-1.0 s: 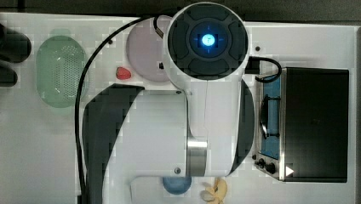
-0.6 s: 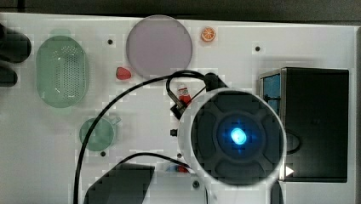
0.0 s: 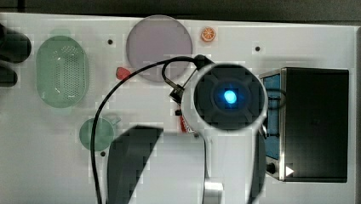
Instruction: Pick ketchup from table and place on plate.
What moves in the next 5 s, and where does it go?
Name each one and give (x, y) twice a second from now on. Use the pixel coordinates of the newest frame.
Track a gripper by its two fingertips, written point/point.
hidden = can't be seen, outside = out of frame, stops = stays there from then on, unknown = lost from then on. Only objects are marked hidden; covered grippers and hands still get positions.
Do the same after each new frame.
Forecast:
red ketchup bottle: (186, 111) (186, 111) (186, 111) (186, 111) (185, 110) (185, 108) (188, 104) (190, 73) hidden hidden (171, 56)
gripper: (215, 123)/(184, 102) (210, 118)/(181, 113) (209, 111)/(182, 114) (206, 116)/(183, 119) (200, 121)/(179, 124) (198, 118)/(182, 120) (202, 114)/(185, 116) (203, 93)/(182, 93) (191, 63)/(169, 63) (182, 56)/(164, 56) (183, 54)/(160, 53)

